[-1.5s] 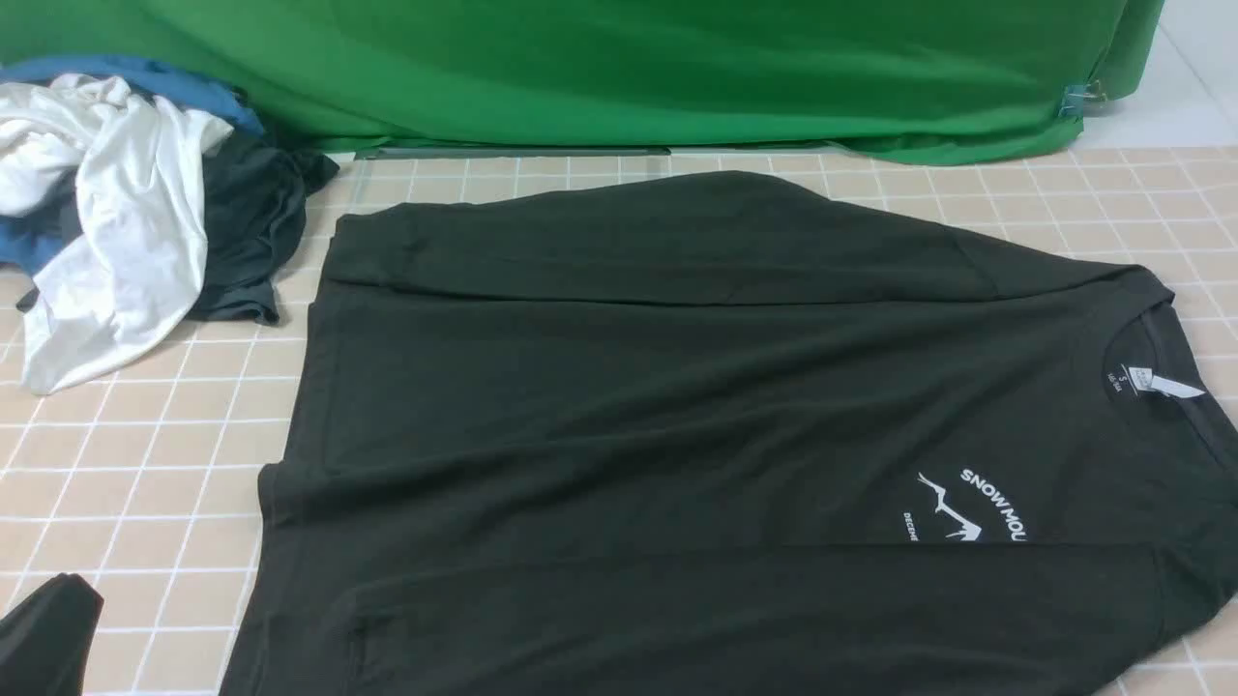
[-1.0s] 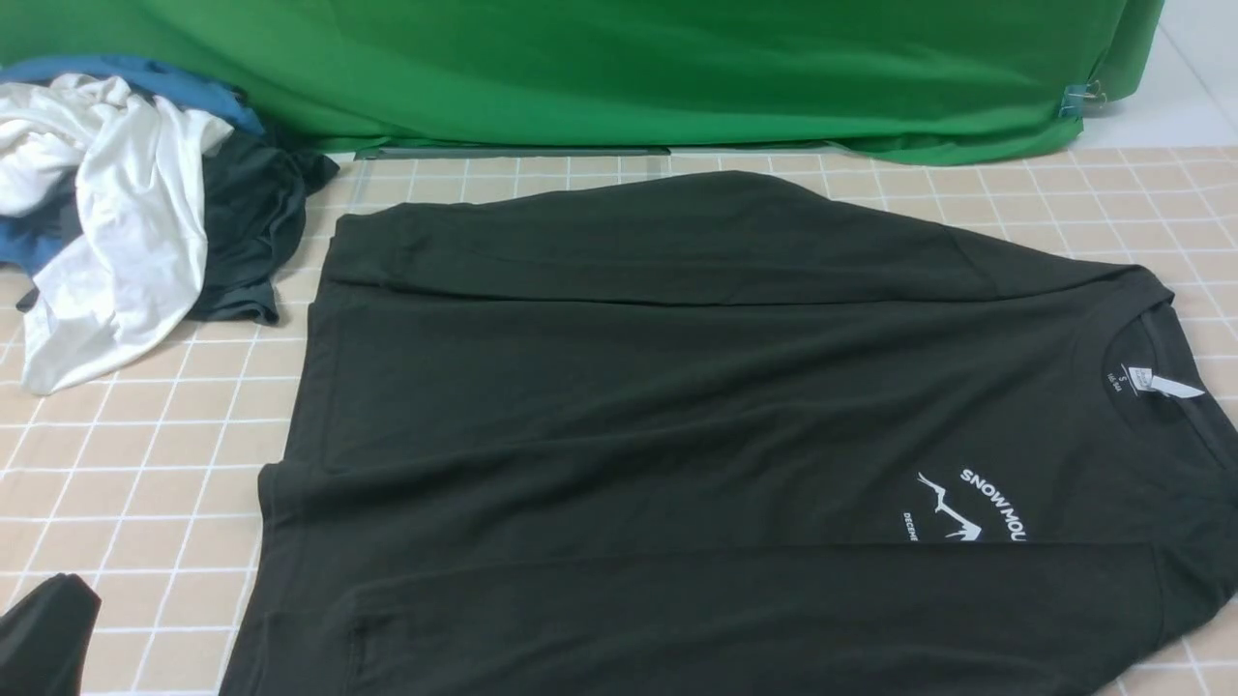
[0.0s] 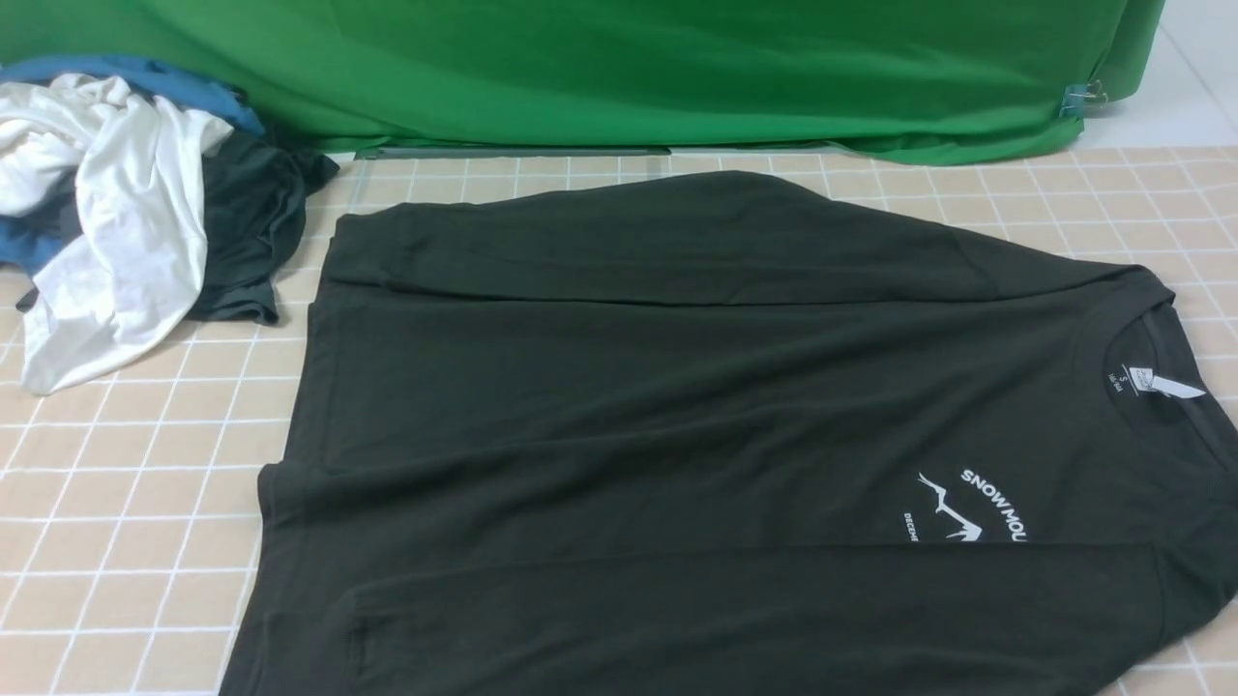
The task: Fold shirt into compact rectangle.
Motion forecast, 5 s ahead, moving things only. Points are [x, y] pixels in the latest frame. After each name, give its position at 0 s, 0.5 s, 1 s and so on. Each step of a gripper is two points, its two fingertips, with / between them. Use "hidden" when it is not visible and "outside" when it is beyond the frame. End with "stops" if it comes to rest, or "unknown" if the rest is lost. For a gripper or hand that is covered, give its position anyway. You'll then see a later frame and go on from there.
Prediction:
robot's left gripper: outside outside [174, 518]/[176, 518] [269, 638]/[272, 637] [240, 634]/[304, 630] [260, 615]/[315, 613] [280, 610]/[288, 610] [258, 362]/[264, 363] [285, 272]/[290, 273] [289, 283]/[319, 290] [332, 385]/[334, 385]
robot's right gripper: outside outside outside [1161, 429]/[1168, 428] [1161, 407]/[1170, 406] [1163, 377]/[1175, 376] [1163, 373]/[1176, 371] [1165, 356]/[1180, 355] [1166, 353]/[1181, 351] [1157, 366]/[1172, 365] [1070, 508]/[1109, 508]

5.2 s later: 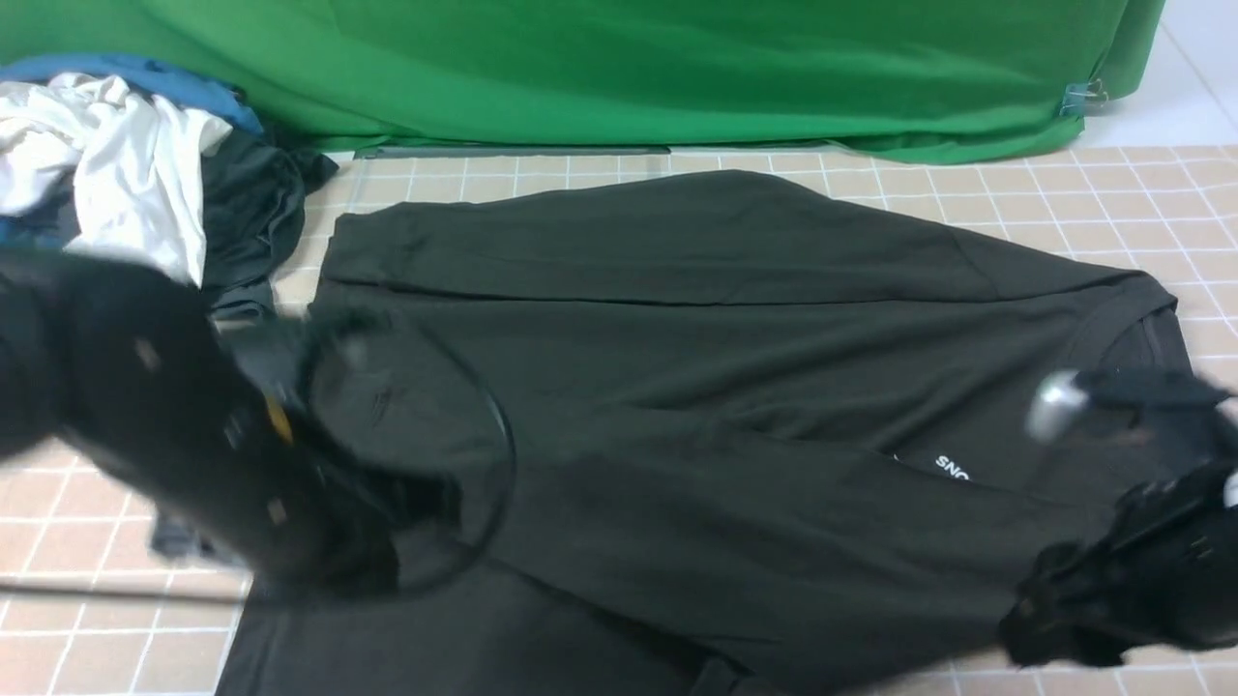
dark long-sleeve shirt: [716, 452] [716, 452] [716, 452] [716, 452] [716, 452] [731, 469] stops
robot's left gripper: [373, 568]/[375, 568] [378, 638]/[380, 638] [380, 635]/[382, 635] [379, 637]/[381, 637] [379, 637]/[381, 637] [376, 636]/[379, 636] [327, 519]/[330, 519] [324, 245]/[327, 245] [358, 281]/[408, 269] [364, 280]/[404, 269] [372, 231]/[376, 231]
robot's right gripper: [1006, 613]/[1079, 611] [919, 606]/[990, 605] [959, 606]/[964, 605] [930, 647]/[985, 617] [946, 621]/[954, 615] outside outside/[1116, 689] [1059, 558]/[1064, 554] [1054, 550]/[1060, 547] stops

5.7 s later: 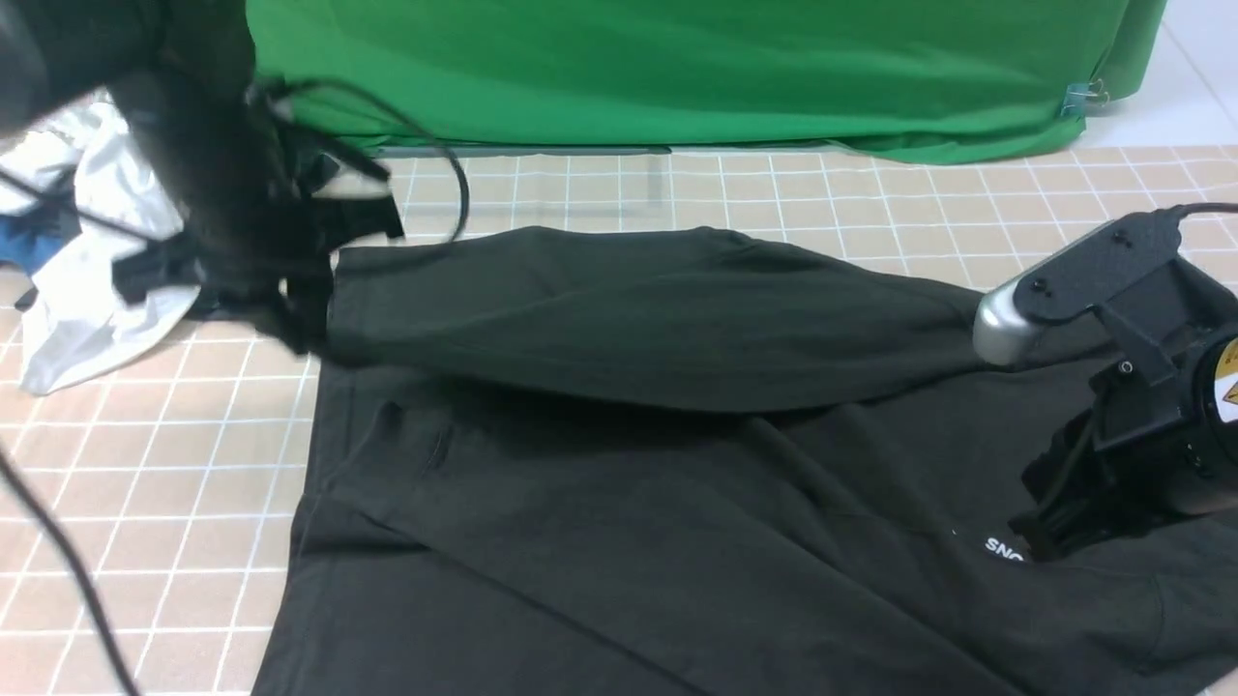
robot's left gripper: [297, 338]/[302, 337] [302, 451]/[312, 449] [264, 424]/[325, 410] [384, 421]/[386, 421] [416, 447]/[418, 446] [421, 448]/[422, 448] [419, 451]/[421, 451] [393, 431]/[395, 431] [368, 443]/[371, 443] [355, 542]/[357, 541] [324, 582]/[326, 581]
robot's right gripper: [1031, 468]/[1039, 464] [1025, 448]/[1039, 441] [1201, 329]/[1221, 330] [1114, 324]/[1167, 335] [1038, 329]/[1111, 353] [1044, 300]/[1068, 310] [1111, 245]/[1120, 248] [1103, 226]/[1163, 245] [1161, 192]/[1167, 193] [1168, 274]/[1175, 274] [1166, 459]/[1215, 460]

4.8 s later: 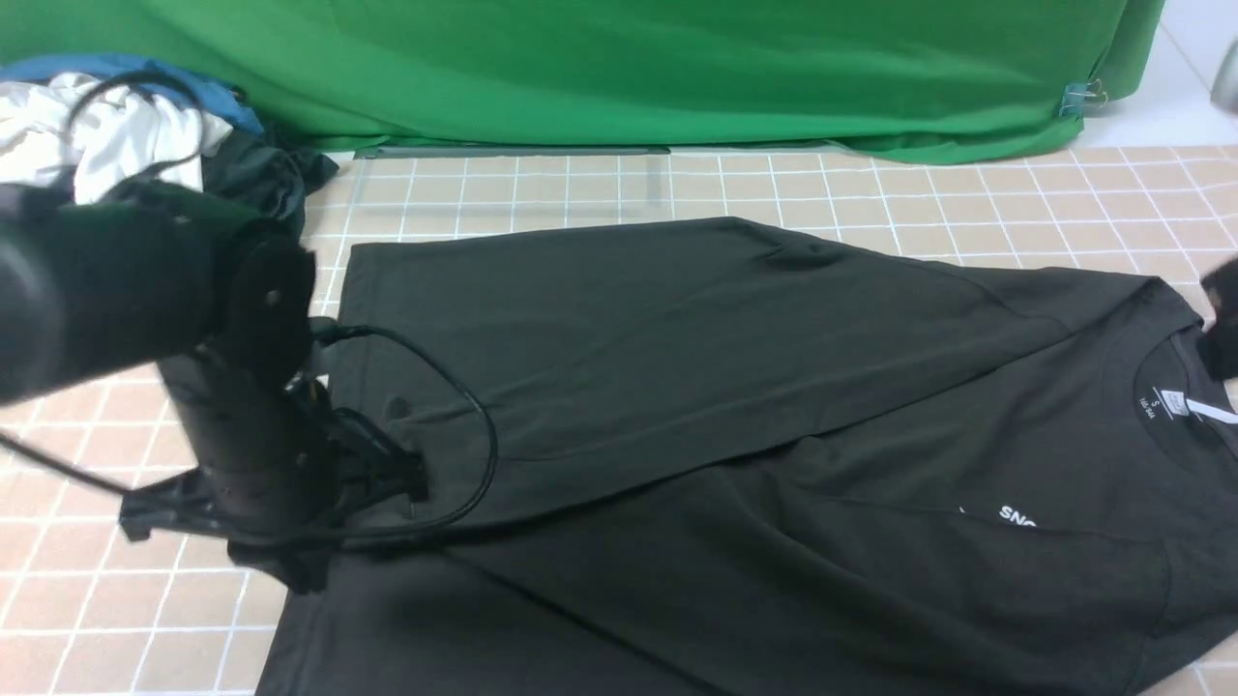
robot's left gripper: [305, 567]/[307, 567] outside outside outside outside [241, 571]/[244, 570] [374, 492]/[376, 492] [319, 528]/[321, 527] outside outside outside
robot's right gripper: [1208, 338]/[1221, 338] [1052, 637]/[1127, 621] outside/[1091, 678] outside outside outside outside/[1100, 682] outside/[1096, 677] [1030, 679]/[1082, 655] stops

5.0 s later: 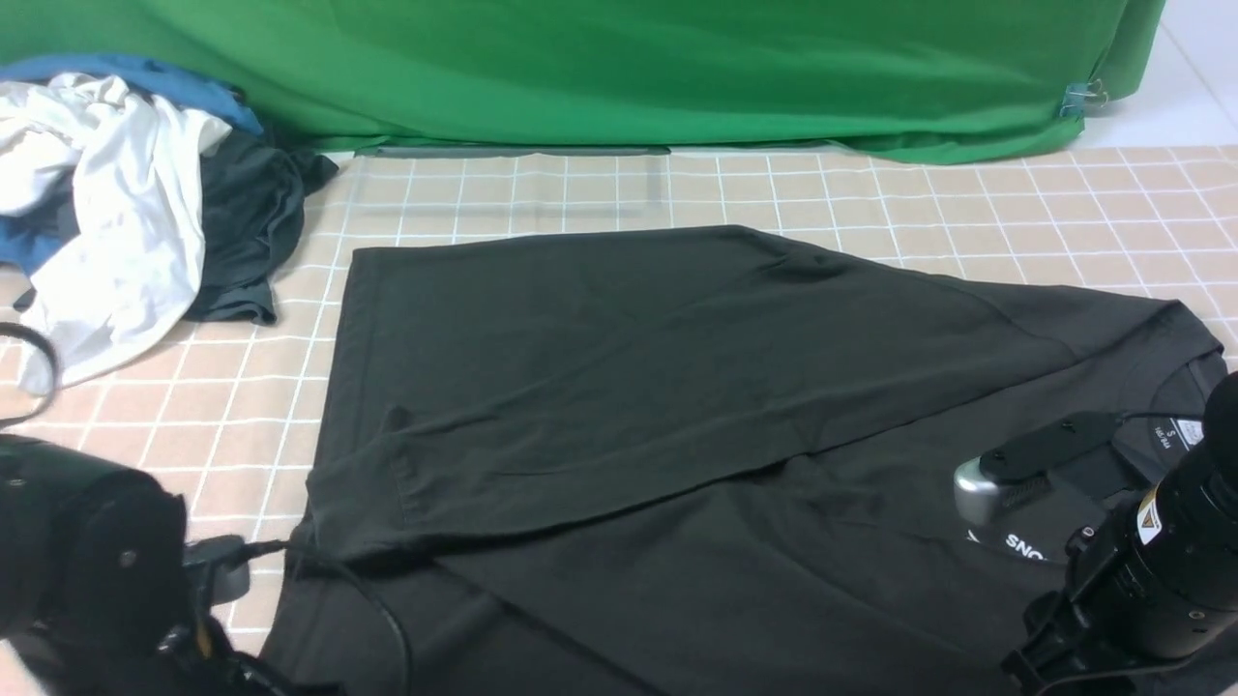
dark long-sleeve shirt: [739, 487] [729, 491] [725, 493] [725, 491] [724, 464] [721, 400] [720, 364] [720, 367] [720, 367] [715, 345] [718, 337]
robot's left gripper: outside outside outside outside [249, 547]/[256, 545] [275, 298]/[280, 296] [314, 254]/[318, 252] [320, 258]/[324, 256] [320, 258]/[324, 255] [292, 205]/[296, 203] [310, 208]/[323, 202]
robot's right gripper: [1026, 672]/[1078, 649] [1032, 686]/[1089, 663] outside outside [1021, 631]/[1029, 625] [1005, 327]/[1013, 324] [903, 226]/[932, 218] [787, 190]/[840, 168] [763, 237]/[786, 226] [791, 166]/[800, 163] [774, 180]/[803, 170]

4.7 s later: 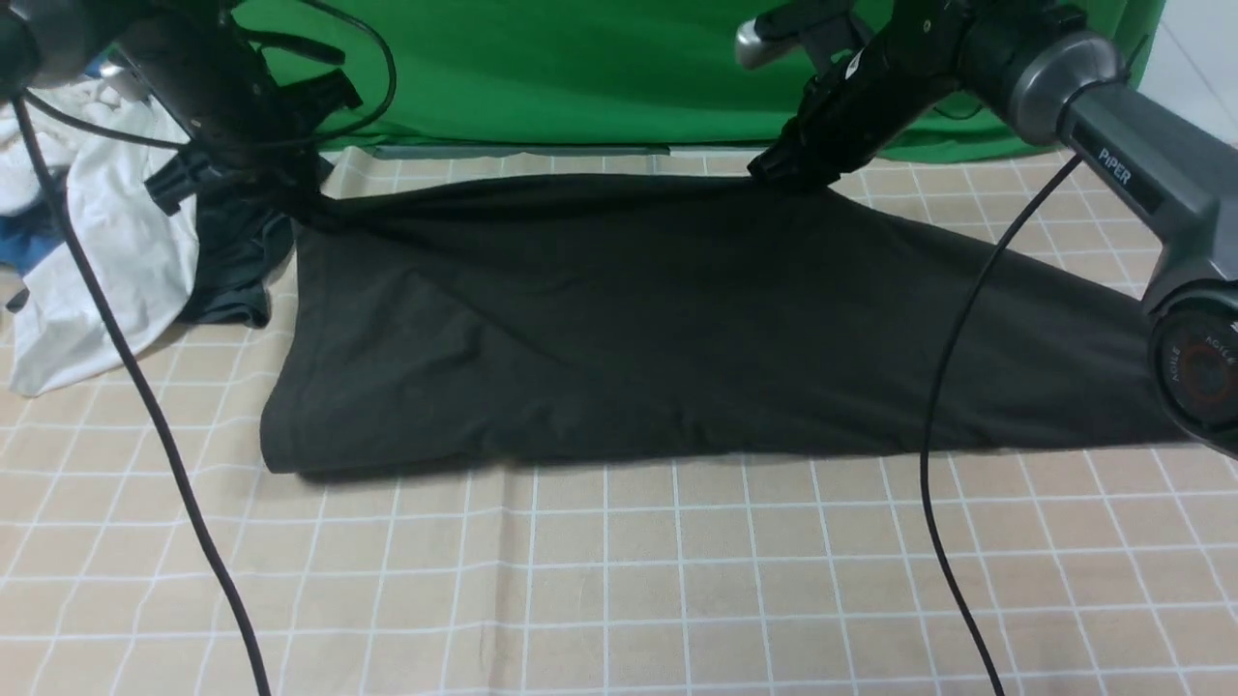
dark long-sleeve shirt: [712, 331] [722, 342] [723, 344] [723, 349] [723, 350] [723, 350] [723, 350] [723, 350] [832, 354] [793, 344] [688, 339]
robot's left gripper: [302, 208]/[306, 206] [296, 171]/[321, 160] [431, 231]/[433, 231] [413, 424]/[415, 424] [408, 441]/[410, 441] [408, 442]/[410, 441] [393, 332]/[395, 331] [319, 231]/[322, 230] [289, 211]/[292, 211] [303, 205]/[305, 204] [324, 192]/[326, 191]
robot's right gripper: [787, 168]/[796, 165] [826, 158]/[859, 143] [1106, 125]/[1111, 124] [1224, 314]/outside [1171, 358]/[1190, 362] [1216, 325]/[1229, 327] [1170, 317]/outside [1150, 363]/[1172, 367] outside [1103, 133]/[1116, 137] [692, 99]/[706, 102]

